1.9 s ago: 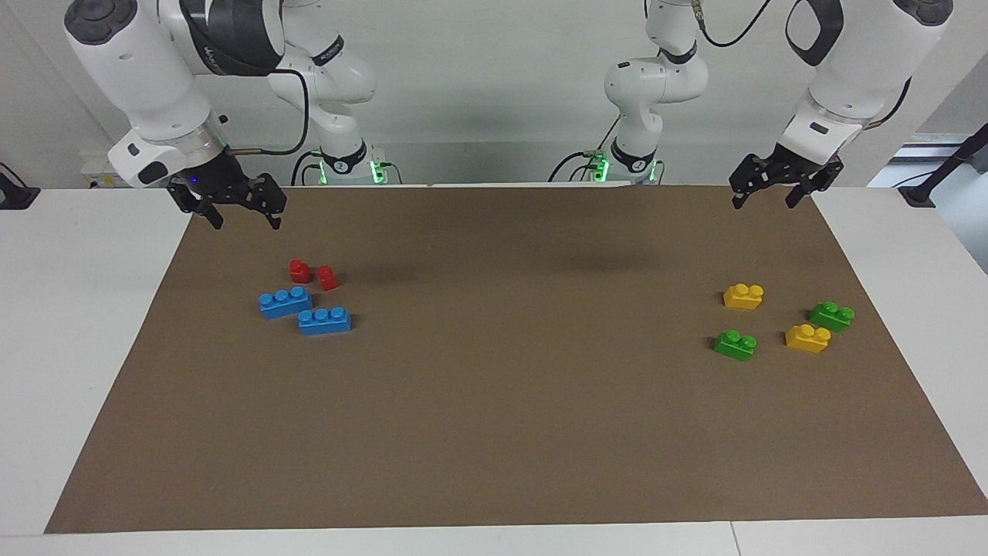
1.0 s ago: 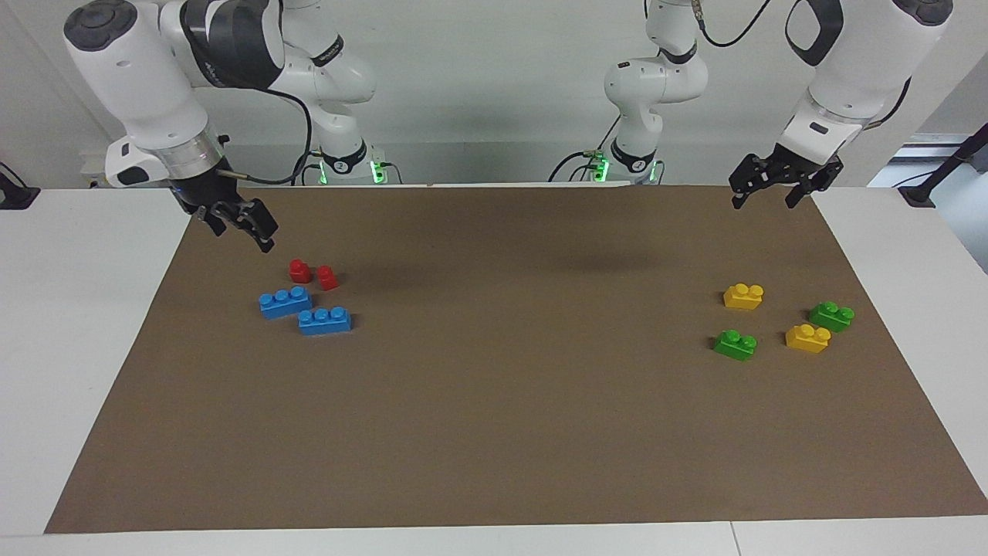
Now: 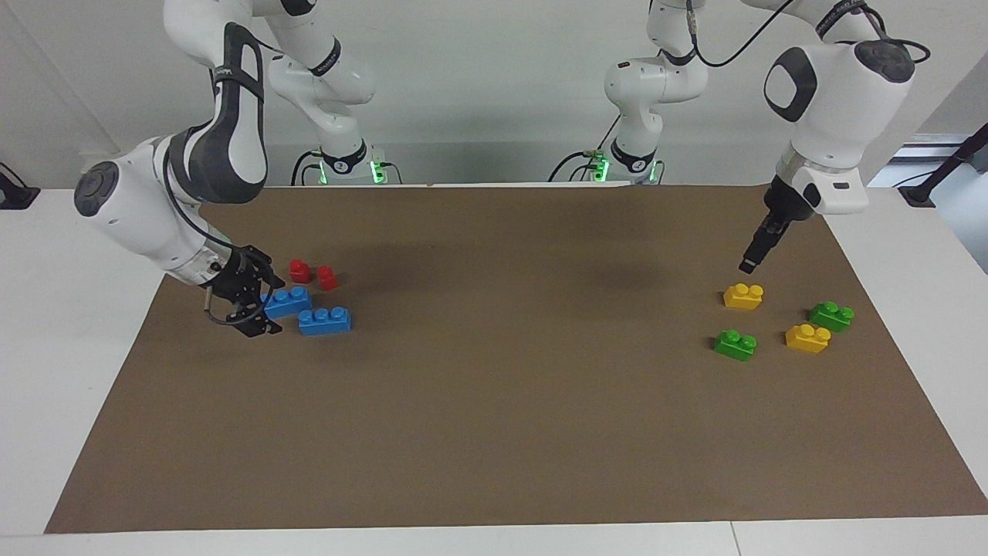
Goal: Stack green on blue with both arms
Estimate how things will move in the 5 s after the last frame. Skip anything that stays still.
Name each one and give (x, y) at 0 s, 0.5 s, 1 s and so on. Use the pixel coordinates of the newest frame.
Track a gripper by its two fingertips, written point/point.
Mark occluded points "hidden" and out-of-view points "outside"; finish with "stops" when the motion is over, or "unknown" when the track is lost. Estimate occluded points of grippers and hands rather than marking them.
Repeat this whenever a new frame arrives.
blue brick: (324, 321) (324, 321) (324, 321) (324, 321) (324, 321) (325, 322) (325, 324) (334, 323) (377, 312) (446, 294) (491, 292)
green brick: (735, 344) (735, 344) (735, 344) (735, 344) (735, 344) (735, 345) (735, 346) (738, 345) (741, 330) (727, 292) (670, 274)
robot's left gripper: (750, 268)/(767, 241) (752, 317)/(761, 285) (763, 338)/(766, 304) (756, 355)/(754, 319) (751, 362)/(750, 327) (750, 365)/(749, 330) (750, 361)/(749, 342) (751, 359)/(751, 346) (759, 342)/(758, 329) (752, 298)/(750, 284) (687, 283)/(683, 269)
robot's right gripper: (281, 289)/(278, 330) (297, 296)/(297, 335) (300, 303)/(300, 341) (307, 305)/(306, 343) (309, 305)/(309, 342) (312, 311)/(309, 345) (314, 319)/(312, 339) (311, 325)/(311, 338) (365, 312)/(366, 326) (437, 295)/(439, 309) (481, 290)/(481, 303)

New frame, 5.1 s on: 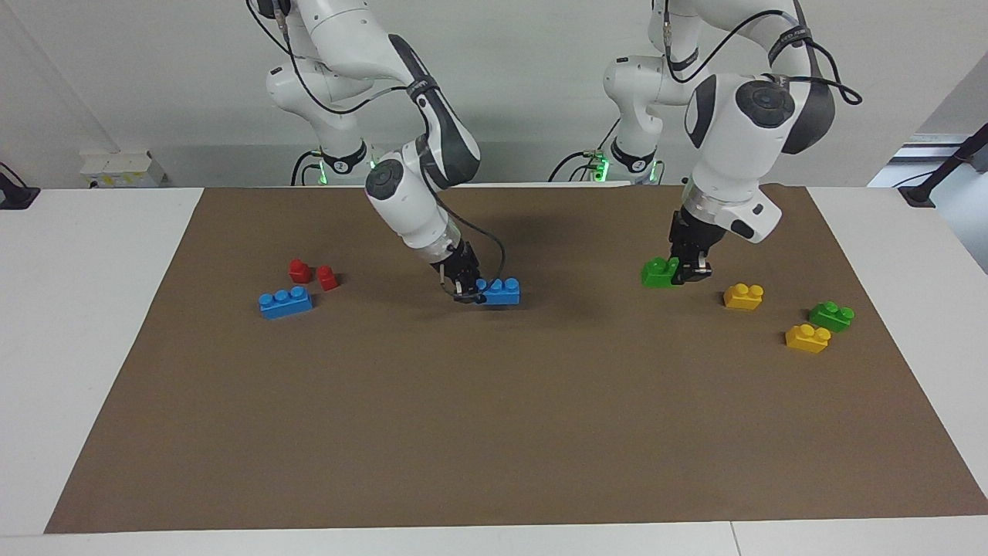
green brick: (662, 272) (597, 262) (552, 261) (532, 267) (520, 273) (516, 279) stops
robot's left gripper: (679, 282)/(674, 268) (613, 272)/(610, 259) (567, 270)/(564, 258) (539, 276)/(537, 264) (531, 283)/(529, 272) (529, 289)/(527, 277) (532, 292)/(530, 277) (583, 302)/(577, 270) (655, 305)/(653, 270) (711, 305)/(724, 273) (734, 291)/(767, 268)
robot's right gripper: (484, 289)/(484, 302) (497, 287)/(498, 299) (497, 289)/(497, 301) (497, 289)/(497, 301) (497, 289)/(497, 301) (497, 289)/(497, 301) (496, 289)/(496, 301) (488, 281)/(487, 311) (439, 289)/(439, 324) (360, 278)/(373, 309) (301, 252)/(331, 273)

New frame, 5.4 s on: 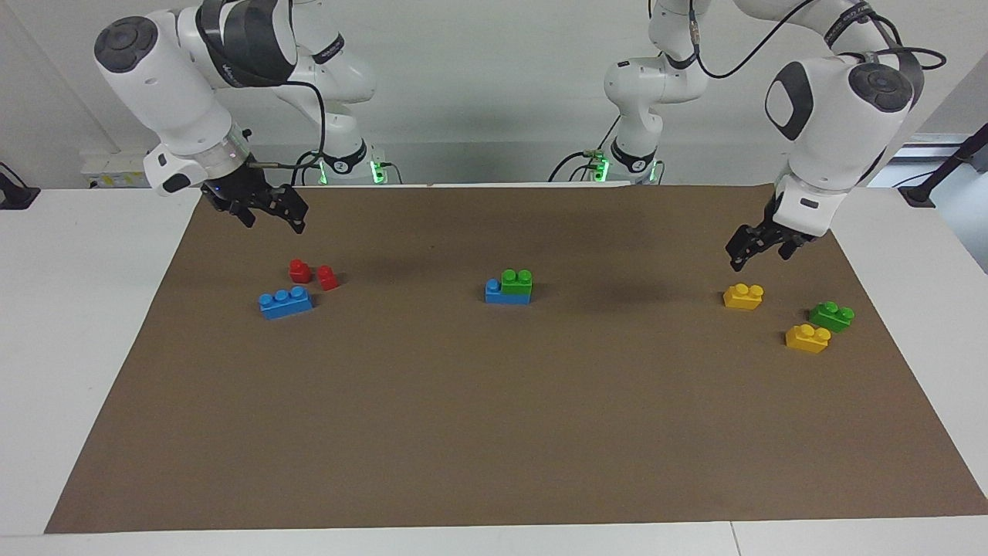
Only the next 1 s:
robot's left gripper: (740, 266)/(784, 255) (740, 236)/(788, 230) (737, 224)/(786, 222)
robot's right gripper: (254, 224)/(300, 229) (225, 218)/(278, 220) (225, 219)/(278, 221)

